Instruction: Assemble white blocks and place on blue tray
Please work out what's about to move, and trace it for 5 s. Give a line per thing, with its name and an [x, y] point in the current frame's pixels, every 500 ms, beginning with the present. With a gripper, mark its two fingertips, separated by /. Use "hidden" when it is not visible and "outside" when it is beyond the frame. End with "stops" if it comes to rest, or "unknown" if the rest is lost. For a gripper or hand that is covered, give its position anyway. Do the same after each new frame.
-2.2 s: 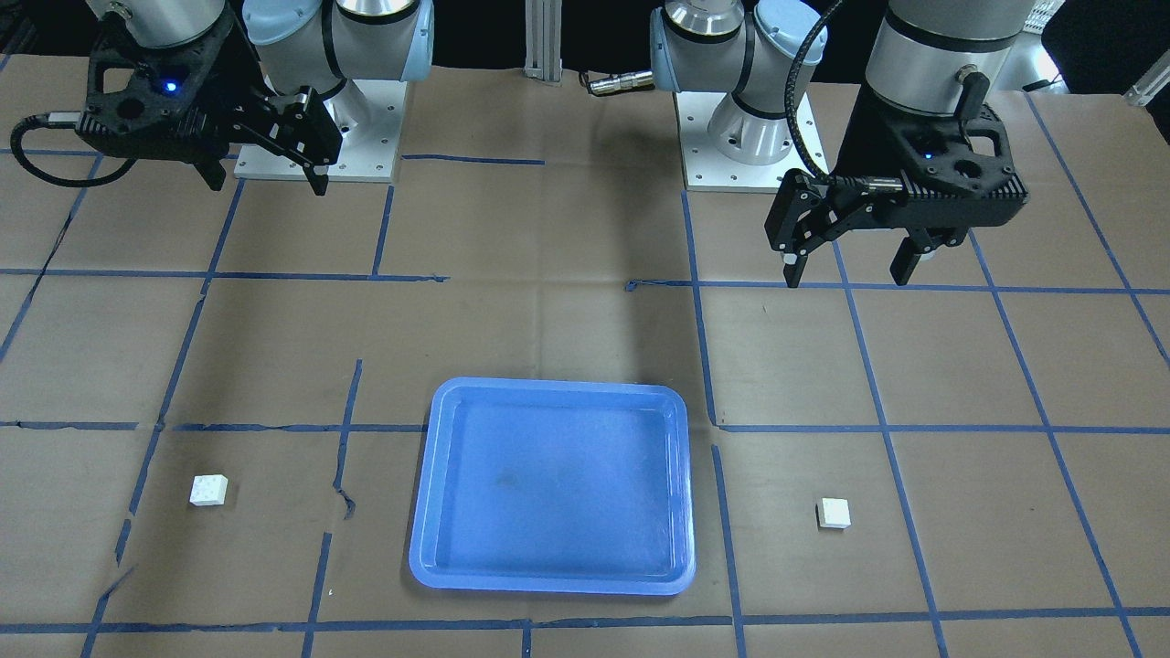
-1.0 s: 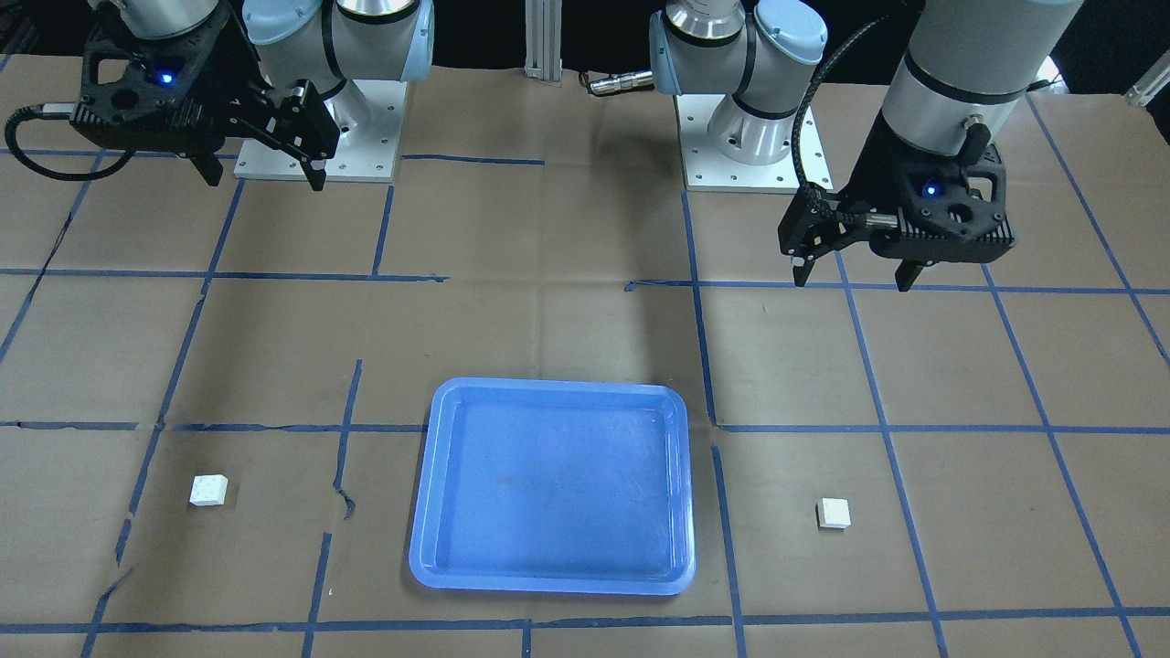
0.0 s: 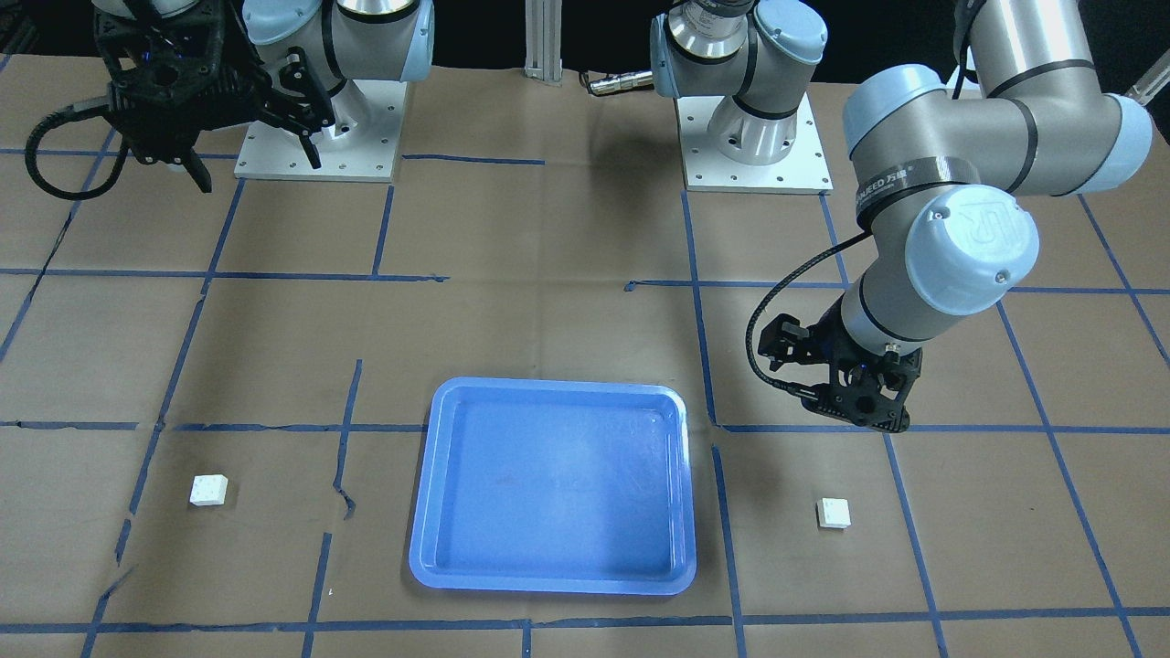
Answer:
small white block: [834, 514] [834, 514] [834, 514] [834, 514] [834, 514] [834, 514] [834, 514] [834, 514] [777, 492] [721, 471] [669, 464]
robot's left gripper: [848, 384]/[776, 365] [850, 444]/[789, 406] [862, 501]/[821, 441] [844, 537]/[826, 472] [832, 548]/[821, 484] [841, 540]/[829, 479] [847, 541]/[835, 488] [843, 532]/[836, 497] [847, 519]/[841, 492] [756, 492]/[752, 464] [652, 471]/[649, 446]
robot's right gripper: [313, 164]/[213, 186] [269, 158]/[180, 205] [207, 180]/[152, 253] [99, 228]/[70, 308] [60, 276]/[30, 356] [89, 379]/[61, 459] [168, 450]/[145, 523] [198, 461]/[181, 530] [214, 455]/[200, 522] [216, 466]/[207, 512] [212, 479]/[206, 505]

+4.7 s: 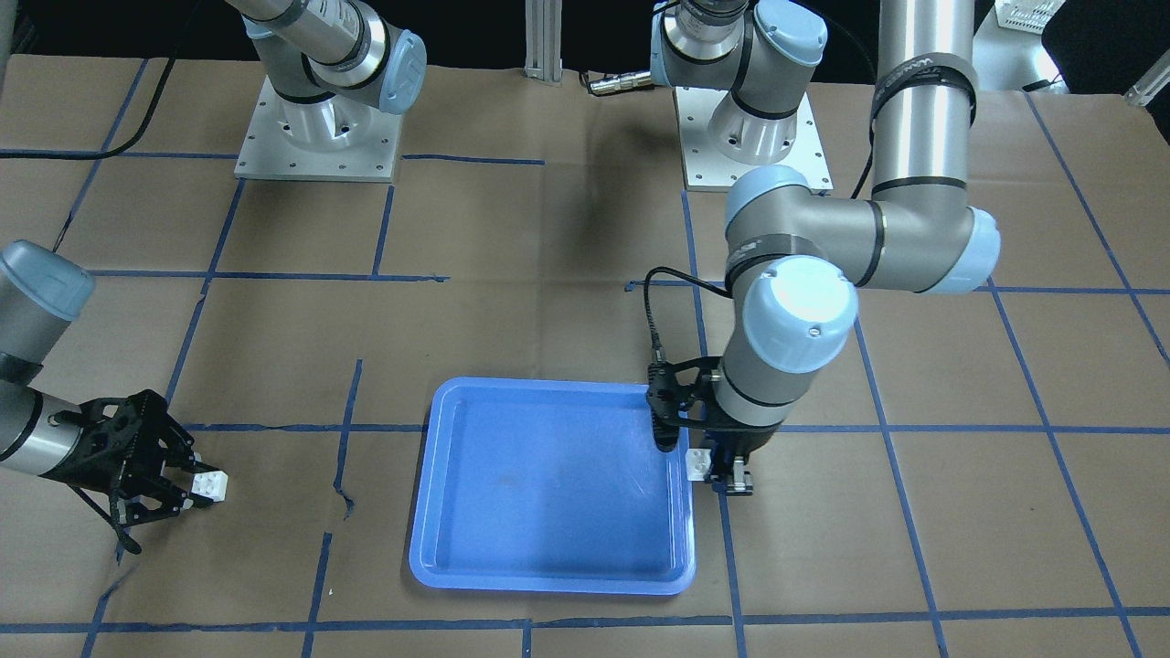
small white block: [210, 486] [218, 477] [225, 467] [242, 455] [281, 445] [322, 448] [363, 451] [410, 455] [460, 461] [510, 466] [519, 465]
small white block: [702, 464] [652, 464] [602, 463] [567, 462] stops
robot's left gripper: [713, 479]/[709, 452] [632, 474]/[629, 448] [595, 474]/[593, 449] [575, 475]/[573, 451] [571, 475]/[569, 451] [572, 496]/[565, 438] [608, 493]/[593, 426] [716, 423]/[670, 357] [810, 322]/[727, 280] [851, 253]/[755, 235] [864, 229]/[772, 231]
robot's right gripper: [216, 476]/[210, 504] [204, 481]/[198, 507] [199, 465]/[190, 494] [253, 442]/[245, 471] [284, 432]/[277, 460] [316, 434]/[310, 461] [363, 440]/[355, 467] [428, 447]/[420, 474] [488, 456]/[482, 481] [514, 455]/[509, 479] [523, 457]/[519, 481]

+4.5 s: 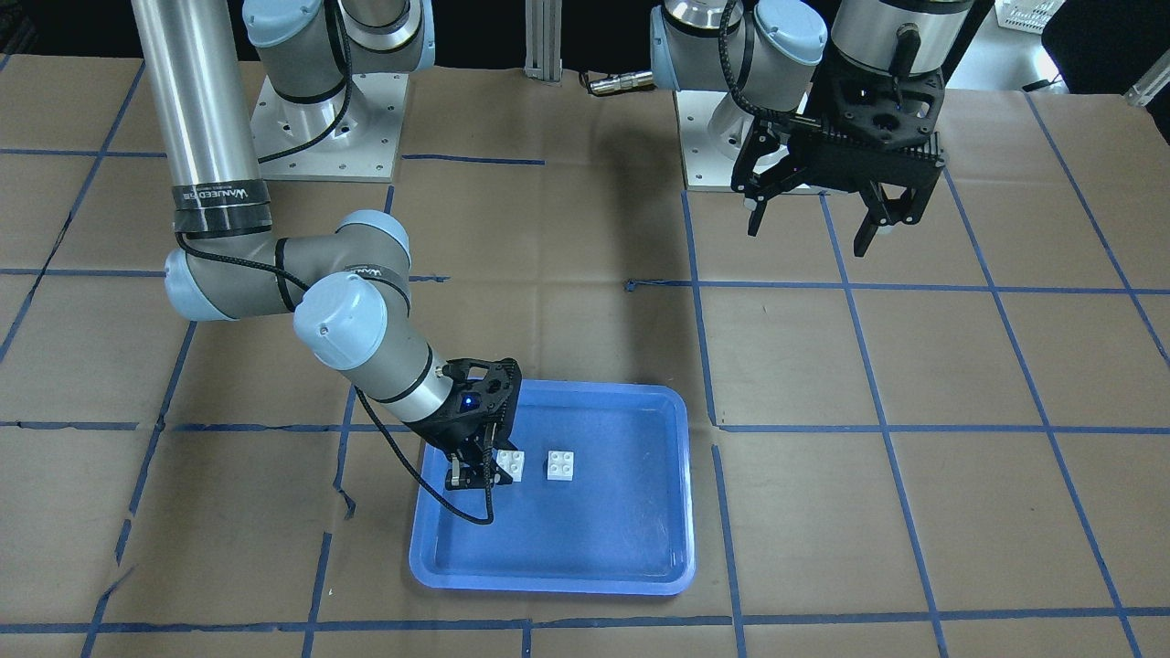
small white block: [510, 466] [519, 465] [528, 465] stops
robot's left gripper: [851, 253]/[755, 235] [864, 229]/[772, 231] [867, 224]/[778, 231] [868, 233]/[780, 241] [868, 235]/[781, 243] [873, 236]/[785, 244] stops
robot's right gripper: [514, 455]/[509, 479] [523, 457]/[519, 481] [535, 455]/[532, 479] [539, 453]/[536, 476] [539, 452]/[536, 476] [540, 451]/[537, 475] [542, 447]/[537, 478] [542, 440]/[535, 483] [536, 427]/[524, 489] [500, 385]/[483, 451] [394, 335]/[353, 400]

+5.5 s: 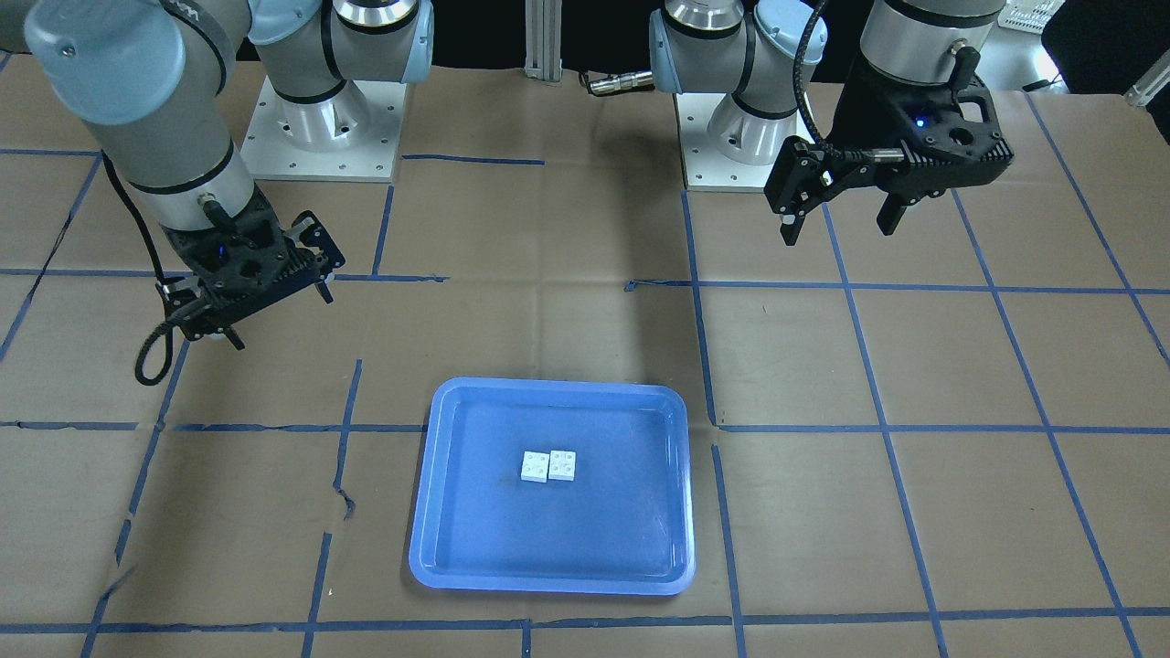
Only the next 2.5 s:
robot's right gripper: [327, 297]/[246, 340] [304, 223]/[206, 240] [302, 206]/[205, 198] [315, 219]/[226, 202] stops

